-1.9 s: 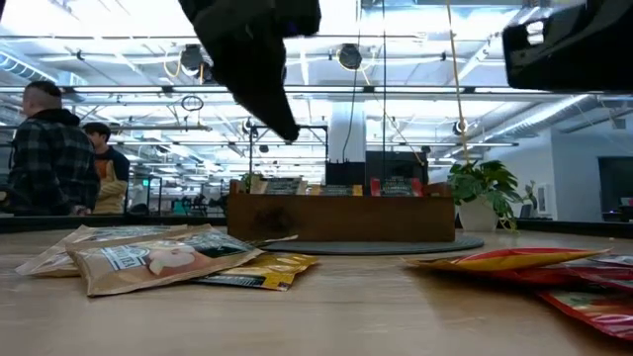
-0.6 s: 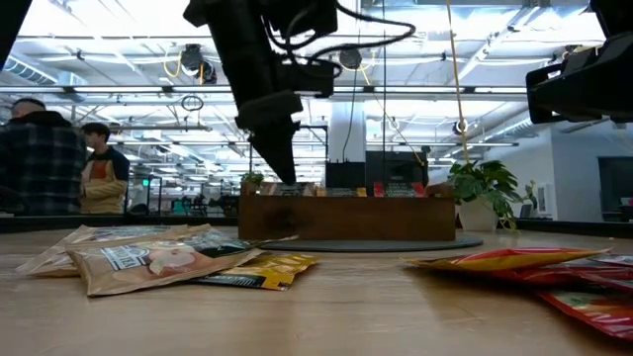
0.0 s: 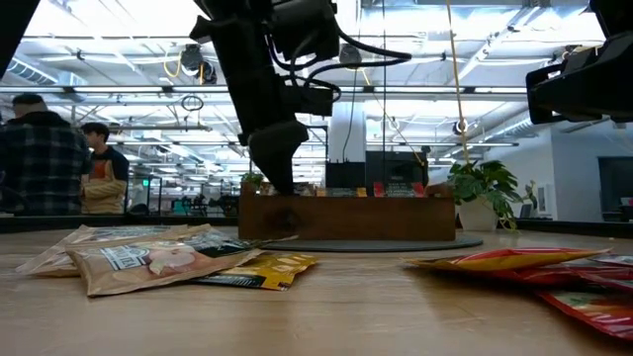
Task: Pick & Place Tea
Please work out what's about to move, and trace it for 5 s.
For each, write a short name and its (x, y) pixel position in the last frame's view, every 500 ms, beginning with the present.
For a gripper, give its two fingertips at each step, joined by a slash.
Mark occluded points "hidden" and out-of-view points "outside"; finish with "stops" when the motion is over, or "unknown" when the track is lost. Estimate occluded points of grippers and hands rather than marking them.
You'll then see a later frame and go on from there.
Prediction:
yellow mango tea packet: (506, 259) (506, 259) (506, 259) (506, 259) (506, 259) (485, 254) (433, 257) (427, 258) stops
robot's left gripper: (289, 197)/(289, 198) (291, 189)/(292, 190) (285, 121)/(284, 121) (309, 102)/(306, 100) (330, 110)/(329, 107) (316, 112)/(315, 109) (318, 115)/(316, 113) (349, 102)/(349, 100) (446, 177)/(447, 175) (465, 179)/(465, 176) (456, 186)/(459, 184)
robot's right gripper: (529, 100)/(529, 100) (529, 100)/(529, 100) (552, 106)/(552, 106) (574, 121)/(574, 121) (533, 210)/(533, 210) (421, 270)/(421, 270) (376, 257)/(376, 257) (352, 168)/(352, 168) (538, 194)/(538, 194) (547, 232)/(547, 232) (575, 228)/(575, 228)

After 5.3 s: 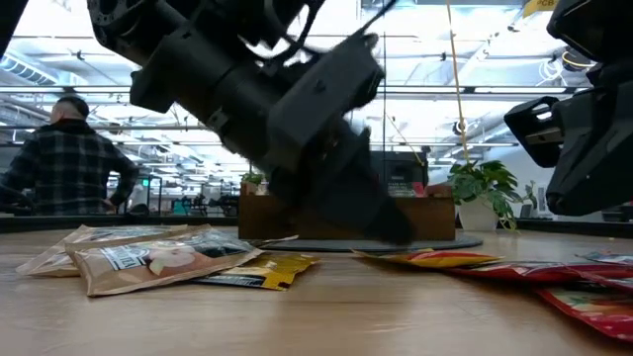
red strawberry tea packet: (539, 271) (539, 271) (539, 271) (540, 271) (547, 270) (567, 263) (568, 258) (549, 209) (507, 135) (490, 97) (481, 94)
yellow mango tea packet: (427, 258) (408, 257) (390, 256) stops
robot's left gripper: (415, 240)/(417, 240) (360, 279)/(362, 280) (400, 177)/(400, 176) (487, 269)/(490, 269) (471, 268)/(473, 270) (490, 306)/(493, 308) (493, 308)/(496, 310) (474, 238)/(475, 239) (449, 59)/(452, 59) (409, 21)/(427, 7) (421, 65)/(461, 30)
robot's right gripper: (552, 220)/(552, 220) (589, 243)/(589, 243) (579, 259)/(579, 259) (606, 285)/(601, 288) (570, 272)/(563, 286) (577, 295)/(575, 309) (584, 282)/(581, 285) (552, 231)/(552, 231) (517, 89)/(517, 89) (527, 83)/(527, 83) (503, 74)/(503, 74)

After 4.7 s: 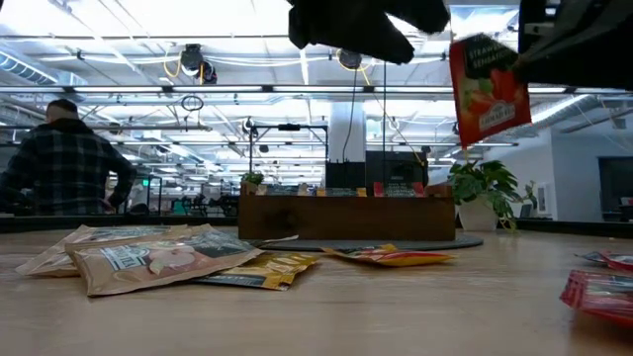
red strawberry tea packet: (490, 89) (475, 98) (457, 108) (432, 115) (426, 106) (421, 109) (422, 127) (427, 140) (424, 136) (415, 127) (405, 117)
robot's left gripper: (414, 57)/(445, 30) (439, 79)/(475, 50) (450, 104)/(451, 103) (415, 120)/(415, 120) (408, 108)/(408, 108) (408, 116)/(408, 116) (408, 127)/(408, 127) (413, 147)/(414, 147) (416, 150)/(417, 150) (392, 133)/(400, 138) (230, 69)/(229, 69)
robot's right gripper: (511, 80)/(511, 80) (492, 77)/(492, 77) (480, 95)/(480, 95) (493, 110)/(483, 109) (471, 61)/(457, 70) (449, 80)/(436, 91) (439, 81)/(426, 92) (439, 102)/(430, 108) (433, 117)/(433, 117) (426, 127)/(426, 127) (414, 89)/(414, 89)

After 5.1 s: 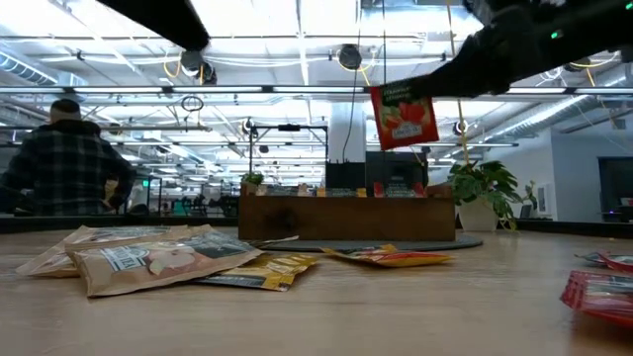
red strawberry tea packet: (404, 115) (412, 157) (411, 158) (405, 188) (402, 190) (399, 202) (399, 210) (399, 210) hidden (399, 210) (400, 210)
yellow mango tea packet: (390, 256) (390, 256) (390, 256) (390, 256) (390, 256) (390, 256) (390, 256) (388, 255) (350, 256) (351, 255) (363, 254)
beige peach tea packet: (160, 260) (160, 260) (160, 260) (160, 260) (160, 260) (160, 260) (160, 260) (160, 260) (142, 265) (128, 273) (125, 277)
robot's left gripper: (215, 51)/(215, 51) (177, 77)/(176, 77) (210, 83)/(210, 84) (208, 85)/(208, 85) (212, 84)/(211, 86) (225, 96)/(224, 97) (374, 117)/(378, 116) (346, 196)/(350, 194) (312, 219)/(328, 214) (281, 244)/(301, 242) (310, 259)/(334, 249)
robot's right gripper: (409, 95)/(409, 95) (415, 139)/(415, 139) (412, 143)/(412, 143) (406, 173)/(406, 173) (401, 167)/(401, 168) (400, 131)/(395, 136) (416, 188)/(414, 188) (394, 278)/(394, 278) (411, 354)/(411, 354) outside outside

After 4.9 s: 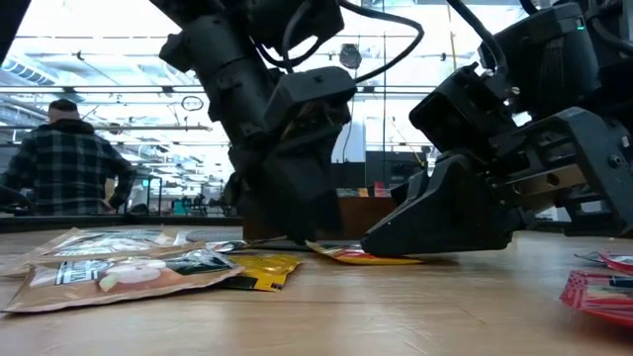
red strawberry tea packet: (399, 210) (405, 210) (411, 210) stops
yellow mango tea packet: (363, 254) (362, 254) (362, 254) (358, 245) (427, 102) (425, 65) (431, 68) (425, 98) (435, 86) (441, 82) (422, 93)
wooden tea box: (347, 214) (354, 214) (360, 215) stops
robot's left gripper: (308, 252)/(332, 243) (304, 270)/(322, 264) (310, 270)/(311, 270) (329, 233)/(329, 233) (388, 96)/(388, 96) (390, 52)/(390, 52) (401, 51)/(401, 51) (385, 8)/(393, 5) (394, 50)/(424, 24) (423, 75)/(432, 69) (408, 81)/(408, 81)
robot's right gripper: outside (431, 354)/(431, 354) (427, 351)/(427, 351) (460, 272)/(446, 268) (484, 110)/(453, 132) (463, 37)/(431, 76) (440, 72)/(430, 83) (436, 111)/(435, 111) (454, 95)/(454, 95) (448, 98)/(448, 98) (456, 125)/(448, 128)

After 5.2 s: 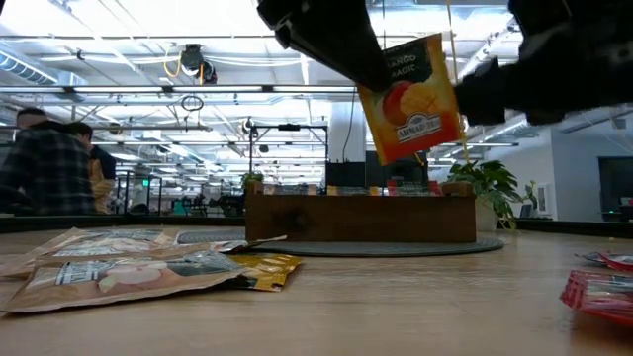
yellow mango tea packet: (408, 100) (405, 106) (398, 117) (375, 105) (355, 87) (355, 160) (353, 187) (354, 199) (352, 212) stops
robot's left gripper: (388, 90)/(388, 90) (385, 96)/(385, 96) (382, 101)/(382, 101) (307, 40)/(308, 32) outside (201, 70)/(200, 70) (208, 55)/(205, 54) (209, 53)/(205, 50) (215, 33)/(212, 30) (183, 84)/(176, 76) (173, 149)/(169, 145)
robot's right gripper: (446, 101)/(430, 108) (418, 70)/(395, 87) (399, 102)/(398, 102) (381, 111)/(381, 111) (356, 82)/(356, 82) (353, 151)/(353, 151) (349, 182)/(349, 182) (352, 190)/(354, 192) (364, 94)/(362, 101) (458, 157)/(455, 156) (331, 198)/(331, 198)

